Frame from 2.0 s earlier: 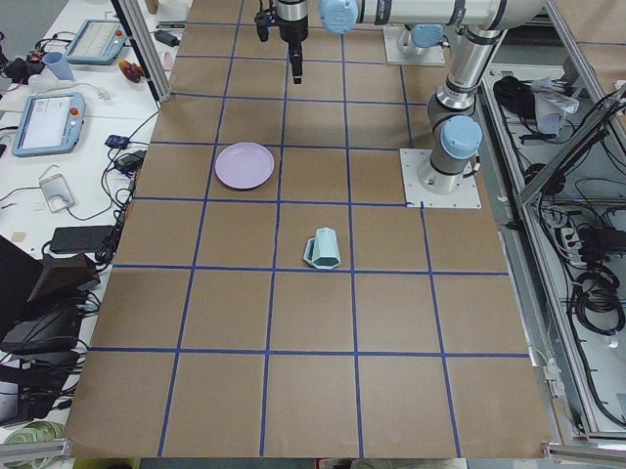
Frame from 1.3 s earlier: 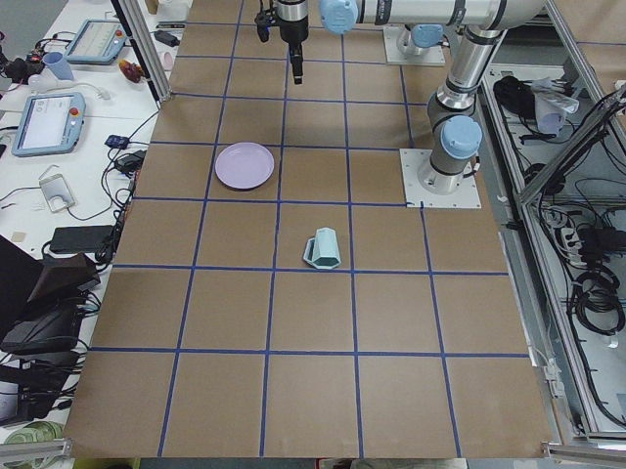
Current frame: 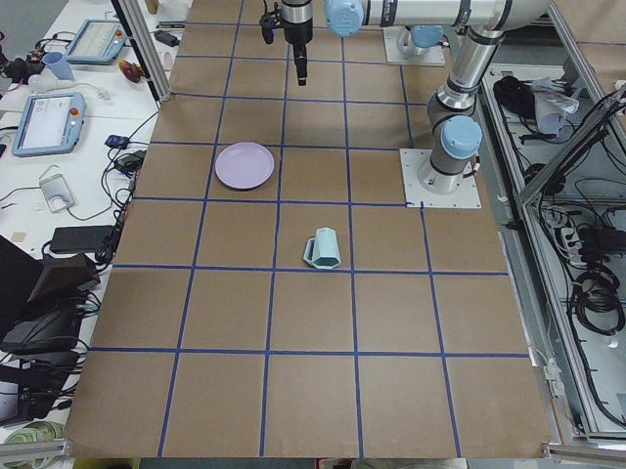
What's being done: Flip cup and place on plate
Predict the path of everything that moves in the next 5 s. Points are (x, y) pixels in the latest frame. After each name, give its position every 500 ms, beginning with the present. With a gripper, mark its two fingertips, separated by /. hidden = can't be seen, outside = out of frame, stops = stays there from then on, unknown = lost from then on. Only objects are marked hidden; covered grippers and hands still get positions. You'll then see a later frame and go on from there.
robot's left gripper: (302, 86)/(300, 66) (297, 93)/(294, 73) (291, 116)/(287, 94) (291, 144)/(288, 119) (299, 188)/(297, 159) (308, 234)/(307, 203) (314, 265)/(315, 234) (320, 275)/(321, 245) (320, 264)/(321, 235) stops

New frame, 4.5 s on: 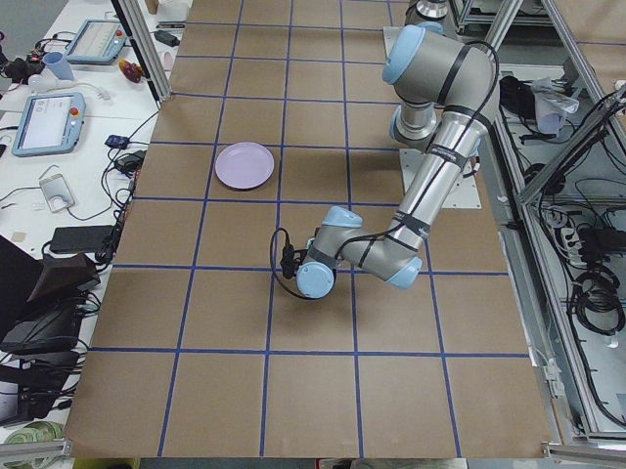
mint green faceted cup: (323, 249) (323, 249) (323, 249) (322, 249) (316, 246) (310, 243) (295, 225) (273, 193) (250, 162) (240, 151) (238, 151)
robot's left gripper: (322, 265)/(322, 236) (324, 263)/(322, 236) (325, 261)/(321, 233) (323, 254)/(321, 238) (317, 246)/(316, 239) (310, 237)/(309, 233) (298, 219)/(298, 216) (267, 189)/(267, 186) (249, 149)/(249, 147) (241, 140)/(242, 138) (240, 144)/(241, 142)

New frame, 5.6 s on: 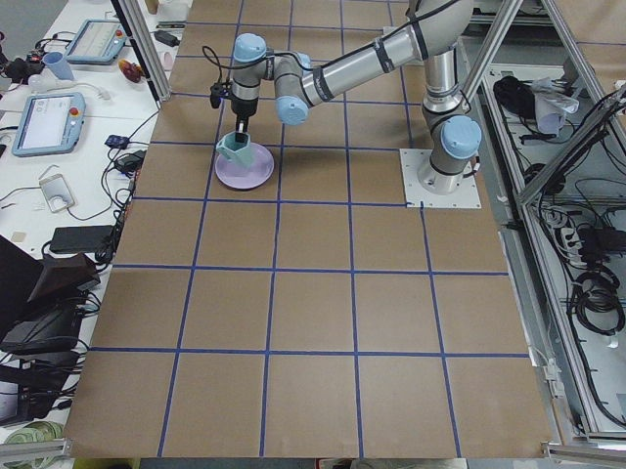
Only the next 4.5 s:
robot's left gripper: (240, 144)/(241, 142) (238, 149)/(238, 147) (240, 150)/(240, 148) (243, 152)/(243, 137) (242, 140)/(242, 121) (247, 119)/(247, 99) (260, 105)/(259, 85) (275, 94)/(272, 73) (281, 90)/(279, 71) (286, 93)/(284, 74)

